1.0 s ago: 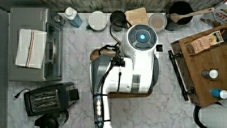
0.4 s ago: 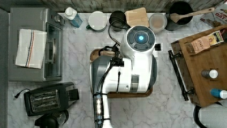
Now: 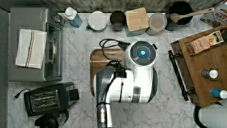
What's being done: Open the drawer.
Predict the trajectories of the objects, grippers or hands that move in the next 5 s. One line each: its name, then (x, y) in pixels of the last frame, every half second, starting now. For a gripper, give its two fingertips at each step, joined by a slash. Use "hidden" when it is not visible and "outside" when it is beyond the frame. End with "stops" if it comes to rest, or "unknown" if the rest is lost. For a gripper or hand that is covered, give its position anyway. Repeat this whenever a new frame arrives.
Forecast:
wooden drawer with black handle: (202, 68) (202, 68) (202, 68) (202, 68) (202, 68) (202, 68) (200, 68) (196, 70) (188, 73) (180, 76) (172, 79)
gripper: (138, 69)/(120, 65) (150, 64)/(133, 67) (174, 64)/(157, 69) (185, 72)/(169, 77) (188, 67)/(172, 72) (181, 71)/(168, 75) (179, 73)/(166, 78) (174, 74)/(160, 78) (162, 78)/(149, 82) (150, 81)/(136, 85) (146, 82)/(132, 86)

